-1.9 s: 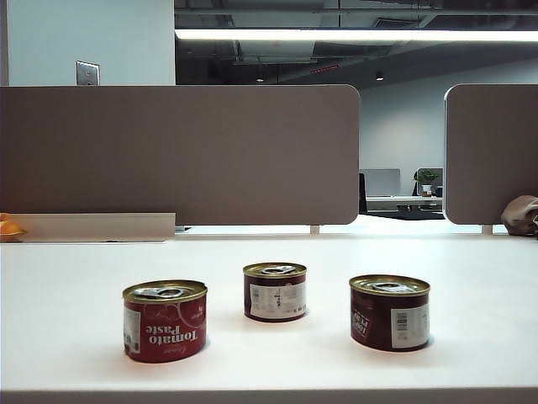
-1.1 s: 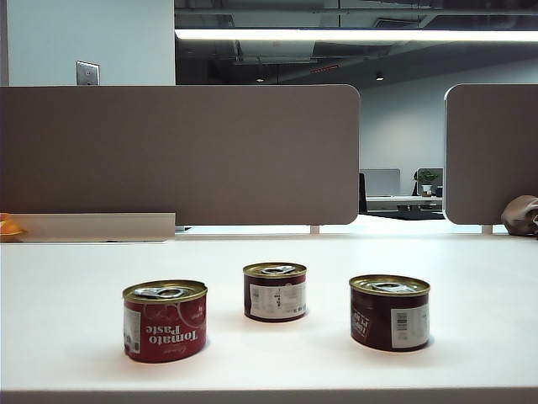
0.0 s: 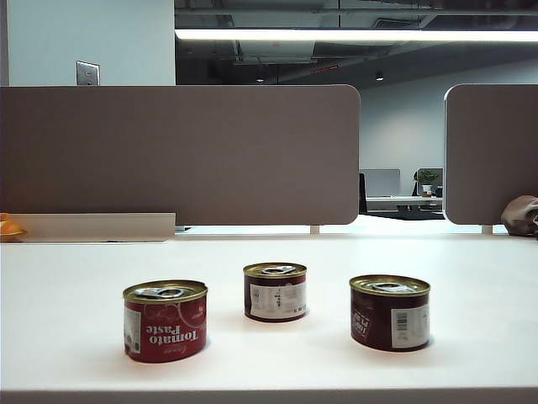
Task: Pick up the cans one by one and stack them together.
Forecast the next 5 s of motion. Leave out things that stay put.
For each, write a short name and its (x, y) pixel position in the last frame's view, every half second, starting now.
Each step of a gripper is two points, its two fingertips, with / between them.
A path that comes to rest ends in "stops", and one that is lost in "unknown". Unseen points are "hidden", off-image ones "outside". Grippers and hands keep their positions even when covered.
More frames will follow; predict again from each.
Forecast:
dark red can with barcode label: (390, 312) (390, 312) (390, 312) (390, 312) (390, 312) (390, 312) (390, 312) (390, 312) (379, 291) (325, 256) (279, 239)
robot's left gripper: outside outside outside outside outside (78, 90)/(84, 87) (35, 149)/(37, 149) (27, 149)/(29, 150) (9, 128)/(10, 128) (6, 127)/(8, 127) outside
robot's right gripper: outside outside outside outside outside (373, 121)/(380, 126) (392, 246)/(417, 253) (365, 281)/(406, 281) (380, 339)/(405, 318) (299, 236)/(329, 229) (255, 268)/(288, 256)

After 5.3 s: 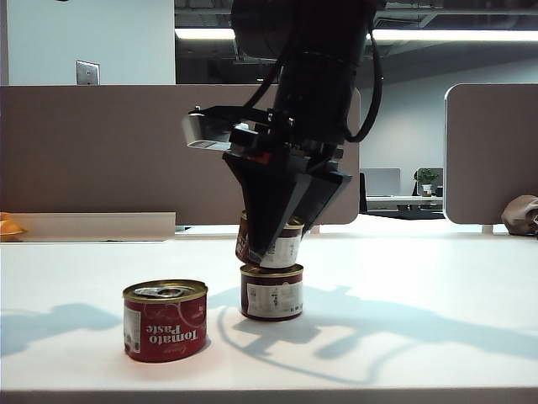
dark red can with barcode label: (269, 240) (274, 245) (277, 249) stops
red tomato paste can: (165, 321) (165, 321) (165, 321) (165, 321) (165, 321) (165, 321) (165, 321) (164, 316) (170, 285) (198, 221) (231, 185)
robot's left gripper: outside outside (4, 109)/(12, 108) (74, 172)/(103, 166) (116, 218)/(158, 207) (151, 286)/(196, 295) (154, 299)/(199, 310) (161, 299)/(194, 306) (155, 291)/(187, 300) (196, 199)/(228, 199) (217, 167)/(250, 163)
robot's right gripper: (245, 265)/(278, 253) (256, 272)/(294, 257) (234, 222)/(290, 212) (298, 125)/(301, 126) outside outside outside outside stops

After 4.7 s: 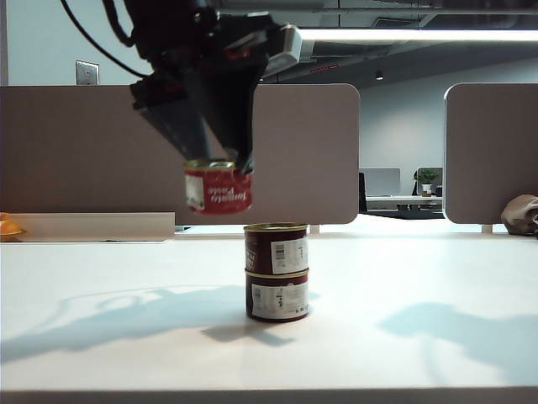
red tomato paste can: (219, 187) (243, 184) (264, 187) (273, 201) (272, 206) stops
robot's left gripper: (209, 176)/(242, 172) (231, 169)/(263, 166) (251, 174)/(284, 169) (267, 196)/(301, 190) (260, 196)/(302, 191) (255, 186)/(306, 179) (270, 97)/(274, 96) outside outside outside outside
robot's right gripper: outside outside outside outside outside outside outside outside outside (332, 27)/(336, 27) (331, 25)/(335, 26)

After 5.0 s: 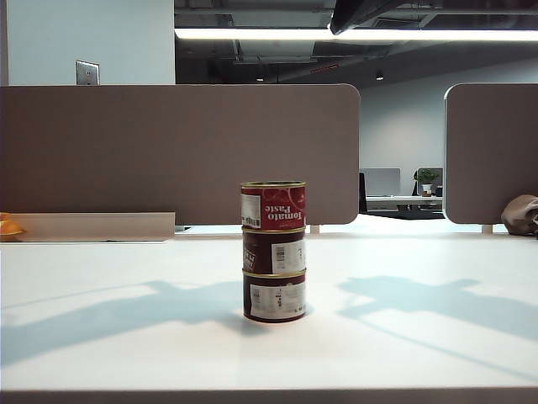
robot's right gripper: (331, 25)/(335, 26) (337, 11)/(341, 11) outside outside outside outside outside outside outside outside outside

